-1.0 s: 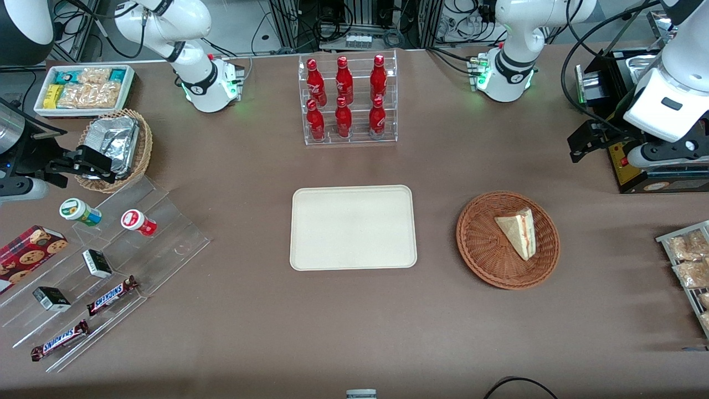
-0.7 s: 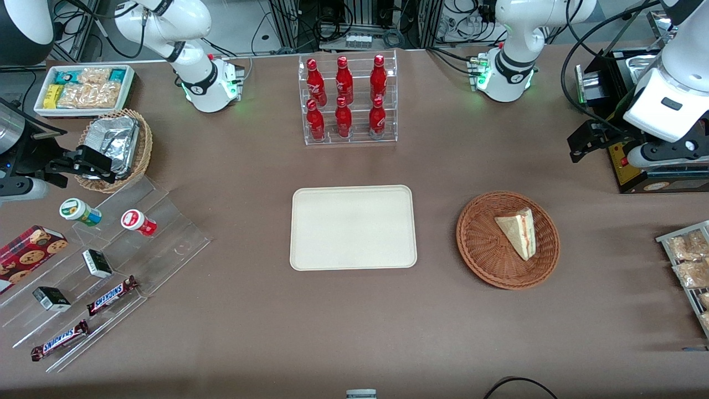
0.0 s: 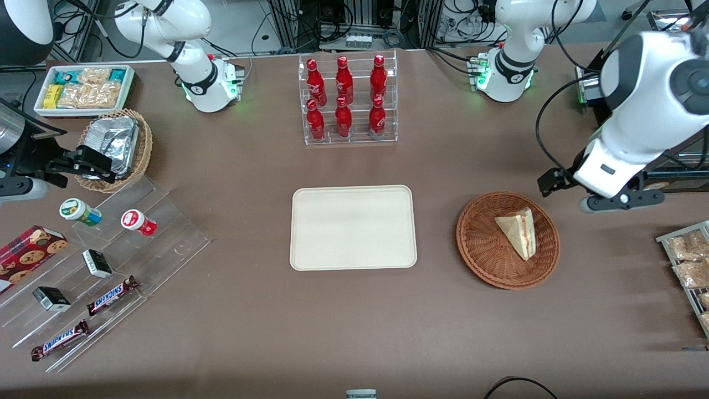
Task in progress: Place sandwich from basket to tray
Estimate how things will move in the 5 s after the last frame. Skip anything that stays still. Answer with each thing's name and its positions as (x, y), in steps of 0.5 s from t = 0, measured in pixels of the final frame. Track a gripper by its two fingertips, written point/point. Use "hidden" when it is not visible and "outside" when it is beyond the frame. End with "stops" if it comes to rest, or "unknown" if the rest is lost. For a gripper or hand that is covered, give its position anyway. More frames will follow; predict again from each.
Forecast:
triangular sandwich: (518, 232) (518, 232) (518, 232) (518, 232) (518, 232) (518, 232) (522, 231) (516, 228) (489, 223) (462, 217) (426, 210)
gripper: (546, 192)/(586, 187) (531, 208)/(567, 203) (522, 215)/(551, 203) (519, 220)/(545, 205) (516, 223)/(540, 207) (512, 223)/(528, 212) (517, 221)/(524, 216) (522, 214)/(526, 211) (499, 208)/(504, 207) (460, 197)/(466, 196) (423, 187)/(428, 186)

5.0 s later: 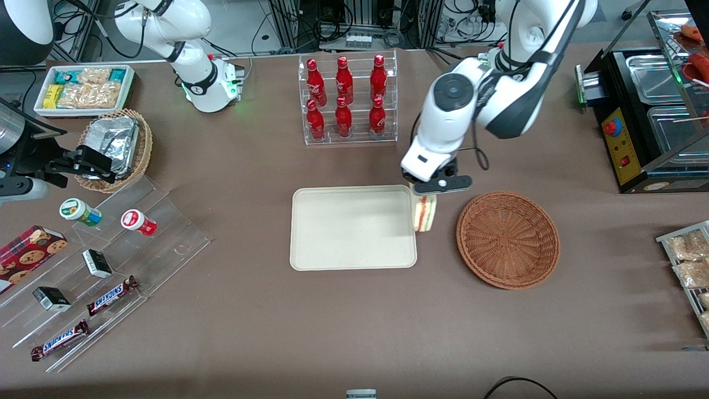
triangular sandwich: (424, 209) (407, 222) (396, 223) (386, 225) (382, 225) stops
gripper: (421, 187)/(427, 187) (404, 201)/(409, 200) (394, 201)/(399, 200) (384, 205)/(389, 204) (382, 206)/(387, 206) (379, 207)/(384, 207) (381, 212)/(385, 212) (371, 215)/(393, 212) (368, 214)/(399, 208) (381, 207)/(414, 199) (404, 194)/(440, 184)

